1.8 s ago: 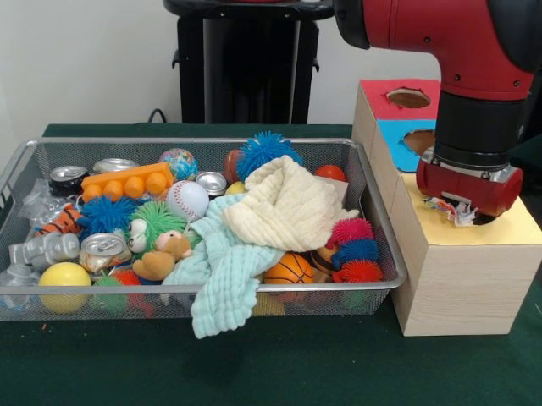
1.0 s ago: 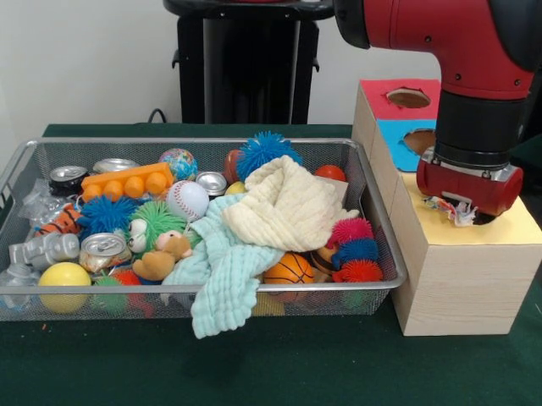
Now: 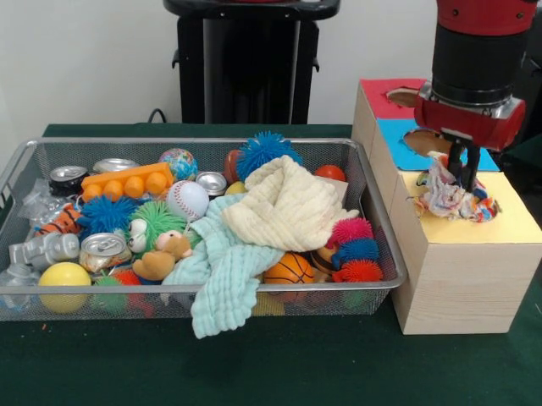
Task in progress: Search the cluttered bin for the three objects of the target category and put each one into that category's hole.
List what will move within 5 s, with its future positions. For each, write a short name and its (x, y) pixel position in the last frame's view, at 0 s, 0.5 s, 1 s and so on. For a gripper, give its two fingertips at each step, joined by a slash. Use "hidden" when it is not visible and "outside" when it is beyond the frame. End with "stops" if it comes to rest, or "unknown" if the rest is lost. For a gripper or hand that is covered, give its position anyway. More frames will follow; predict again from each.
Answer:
colorful polka-dot cloth: (456, 195) (455, 189) (455, 185) (453, 184) (451, 185) (452, 186) (458, 181) (467, 177) (467, 180) (463, 194) (462, 202)
gripper: (451, 185)/(451, 185) (444, 157)/(444, 157) (443, 159)/(420, 151) (440, 160)/(407, 149) (429, 156)/(401, 146) (421, 150)/(421, 150) (459, 143)/(459, 143) (481, 140)/(481, 140) (477, 152)/(477, 152) (457, 189)/(457, 189) (449, 209)/(449, 209)

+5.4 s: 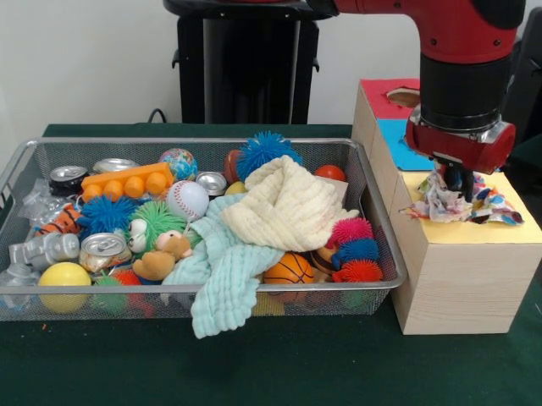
colorful polka-dot cloth: (462, 204) (463, 211) (462, 226) (462, 226) (463, 225) (464, 222) (465, 213) (464, 205) stops
gripper: (449, 211)/(449, 211) (448, 226)/(448, 226) (454, 256)/(454, 256) (455, 256)/(455, 256) (457, 255)/(451, 254) (460, 251)/(450, 248) (468, 236)/(452, 231) (473, 217)/(453, 211) (480, 203)/(454, 196) (487, 184)/(454, 175) (487, 136)/(453, 128)

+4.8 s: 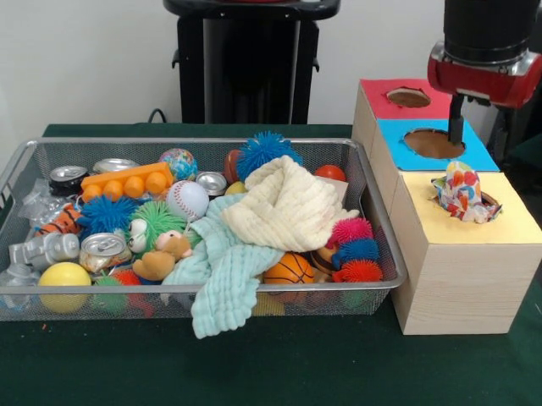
gripper: (488, 156)/(454, 147) (465, 102)/(463, 102) (459, 95)/(459, 95) (453, 100)/(453, 100) (447, 120)/(447, 120) (443, 135)/(443, 135) (438, 150)/(438, 150) (439, 158)/(439, 158) (446, 165)/(446, 165) (456, 173)/(456, 173) (453, 179)/(453, 179)

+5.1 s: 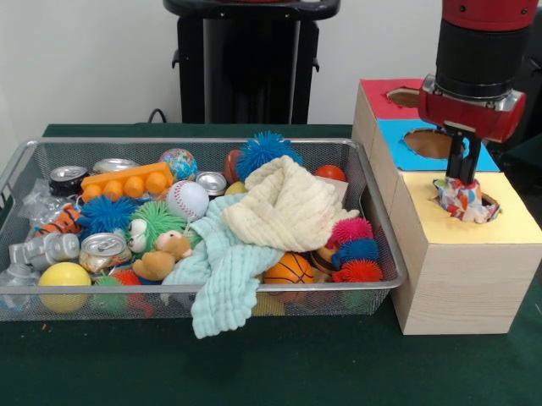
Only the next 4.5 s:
colorful polka-dot cloth: (464, 208) (466, 211) (467, 215) (463, 228) hidden hidden hidden hidden hidden hidden
gripper: (453, 180)/(453, 180) (456, 183)/(456, 183) (479, 196)/(479, 196) (466, 210)/(466, 210) (445, 241)/(445, 241) (444, 246)/(444, 246) (443, 244)/(443, 244) (454, 204)/(454, 204) (465, 176)/(465, 176) (456, 159)/(456, 159)

